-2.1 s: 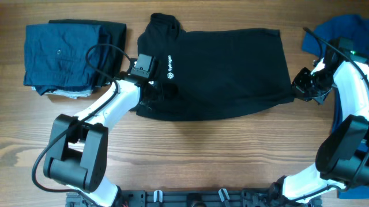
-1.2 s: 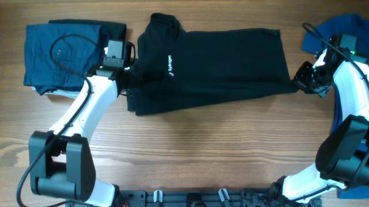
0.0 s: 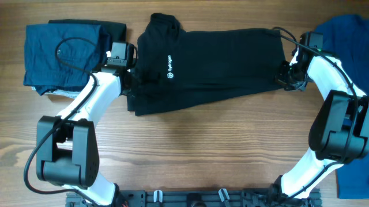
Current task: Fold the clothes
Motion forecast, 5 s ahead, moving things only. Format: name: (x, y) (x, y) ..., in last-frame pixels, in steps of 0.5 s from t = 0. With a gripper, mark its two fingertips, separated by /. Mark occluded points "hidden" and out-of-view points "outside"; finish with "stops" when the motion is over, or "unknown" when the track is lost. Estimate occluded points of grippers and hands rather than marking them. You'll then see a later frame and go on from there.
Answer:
black polo shirt: (207, 67) (208, 67) (208, 67) (208, 67) (208, 67) (208, 67) (208, 67) (208, 69) (208, 72) (205, 75) (205, 76)
robot's left gripper: (130, 83)/(130, 83) (130, 82)/(130, 82) (131, 83)/(131, 83) (133, 78)/(133, 78) (123, 64)/(137, 61) (146, 95)/(146, 95) (151, 99)/(151, 99) (149, 100)/(149, 100) (135, 97)/(135, 97) (134, 85)/(138, 85) (132, 80)/(147, 76)
robot's right gripper: (281, 81)/(281, 81) (287, 75)/(287, 75) (291, 69)/(292, 69) (293, 68)/(294, 69) (285, 66)/(303, 78) (282, 85)/(282, 85) (280, 74)/(280, 75) (277, 83)/(278, 83) (280, 100)/(280, 100) (284, 91)/(285, 92) (265, 100)/(268, 100)

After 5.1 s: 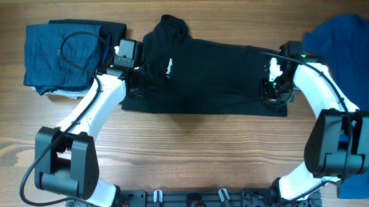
robot's right gripper: (259, 99)/(268, 100) (259, 94)/(266, 93) (257, 97)/(267, 94) (264, 86)/(266, 85) (262, 73)/(269, 71) (260, 86)/(270, 84) (262, 88)/(272, 85) (271, 62)/(286, 58) (263, 81)/(278, 78) (263, 89)/(273, 87) (272, 84)/(274, 84)

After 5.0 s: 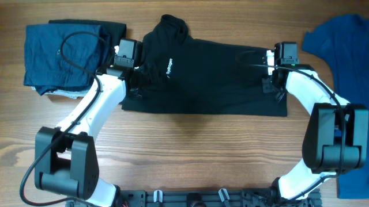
robot's left gripper: (127, 81)/(153, 74) (127, 81)/(153, 74) (137, 75)/(143, 74) (135, 92)/(135, 92) (135, 85)/(135, 85) (142, 66)/(142, 66) (149, 61)/(150, 61) (154, 70)/(154, 70) (156, 59)/(158, 59) (126, 49)/(130, 48) (115, 50)/(119, 48)
robot's right gripper: (272, 84)/(274, 84) (274, 72)/(277, 72) (268, 71)/(287, 69) (261, 78)/(278, 76) (260, 79)/(277, 77) (260, 82)/(277, 80) (259, 82)/(278, 81) (259, 82)/(278, 81) (265, 99)/(266, 99) (270, 109)/(270, 109) (285, 105)/(286, 105)

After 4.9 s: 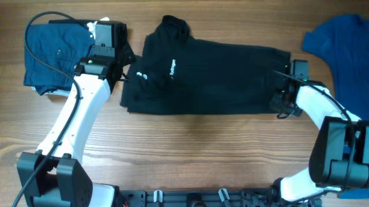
robot's left gripper: (115, 50)/(119, 48) (116, 50)/(121, 49) (126, 43)/(131, 42) (156, 20)/(164, 18) (166, 24)/(172, 23) outside (164, 18)/(174, 17) (163, 15)/(172, 15) (164, 21)/(171, 21) stops
robot's right gripper: (282, 106)/(283, 106) (290, 102)/(291, 102) (287, 82)/(300, 87) (295, 48)/(310, 54) (290, 44)/(305, 49) (288, 49)/(302, 54) (287, 51)/(302, 56) (287, 51)/(302, 56) (287, 51)/(302, 56) (295, 50)/(311, 54) (286, 53)/(301, 56)

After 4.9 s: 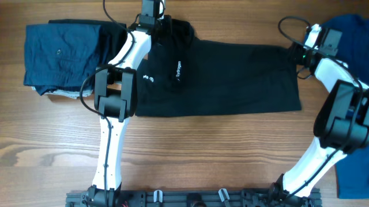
black polo shirt: (212, 76) (212, 76) (212, 76) (212, 76) (212, 76) (211, 77) (209, 83) (207, 89) (205, 92) stops
robot's left gripper: (166, 21)/(169, 21) (166, 22)/(169, 22) (166, 22)/(169, 22) (167, 22)/(167, 22) (166, 18)/(166, 18) (162, 22)/(162, 22) (151, 42)/(151, 42) (140, 66)/(141, 66) (134, 93)/(134, 93) (136, 102)/(136, 102) (136, 101)/(136, 101)
robot's right gripper: (289, 50)/(304, 54) (283, 50)/(296, 53) (278, 49)/(293, 52) (286, 50)/(286, 50) (285, 50)/(285, 50) (288, 51)/(288, 52) (283, 69)/(283, 69) (282, 76)/(282, 76) (289, 82)/(290, 82) (289, 83)/(290, 83) (284, 90)/(285, 91)

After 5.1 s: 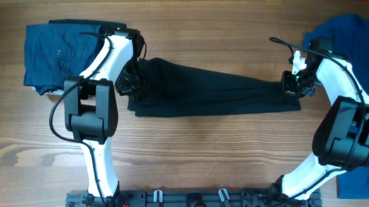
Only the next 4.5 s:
robot's left gripper: (136, 100)/(136, 100) (136, 100)/(137, 100) (136, 100)/(137, 100) (130, 99)/(143, 97) (141, 55)/(141, 55) (155, 77)/(155, 77) (154, 82)/(154, 82) stops
robot's right gripper: (284, 92)/(284, 92) (283, 95)/(283, 95) (283, 98)/(283, 98) (277, 95)/(293, 99) (279, 72)/(280, 73) (261, 91)/(261, 91) (255, 86)/(265, 91) (246, 87)/(256, 98) (248, 88)/(255, 98) (248, 90)/(253, 99)

